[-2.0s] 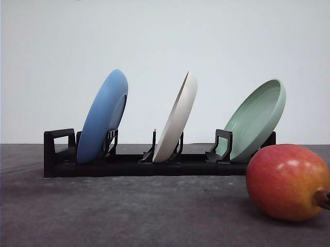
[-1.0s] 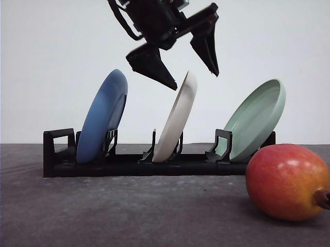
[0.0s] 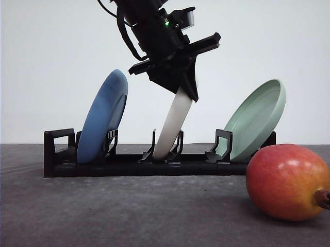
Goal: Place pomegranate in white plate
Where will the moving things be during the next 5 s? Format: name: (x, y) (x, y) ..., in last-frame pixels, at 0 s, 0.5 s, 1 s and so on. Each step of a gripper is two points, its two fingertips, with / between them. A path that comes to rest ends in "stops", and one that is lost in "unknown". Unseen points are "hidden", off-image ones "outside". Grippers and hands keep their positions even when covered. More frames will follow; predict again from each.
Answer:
white plate: (176, 115) (185, 52) (141, 17) (95, 71) (103, 131) (111, 191) (113, 204) (112, 206) stops
robot's left gripper: (201, 103)/(201, 103) (207, 29)/(207, 29) outside (106, 78)/(106, 78) (129, 215)/(129, 215) (138, 216)/(149, 242) (124, 199)/outside (126, 87)/(167, 92) outside outside outside
robot's right gripper: outside outside outside outside outside outside outside outside (270, 85)/(311, 113) (247, 159)/(290, 175) (252, 202)/(285, 211)

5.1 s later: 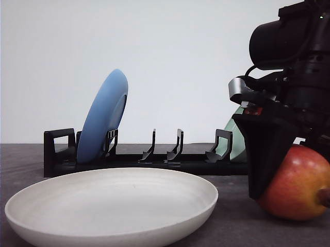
red pomegranate: (293, 182) (228, 113) (142, 151) (126, 174) (129, 181) stops
robot's right gripper: (254, 203)/(282, 211) (194, 132)/(221, 143) (91, 175)/(127, 185) (83, 195)/(119, 201) (72, 196)/(135, 206) (81, 134)/(140, 155) outside outside outside stops

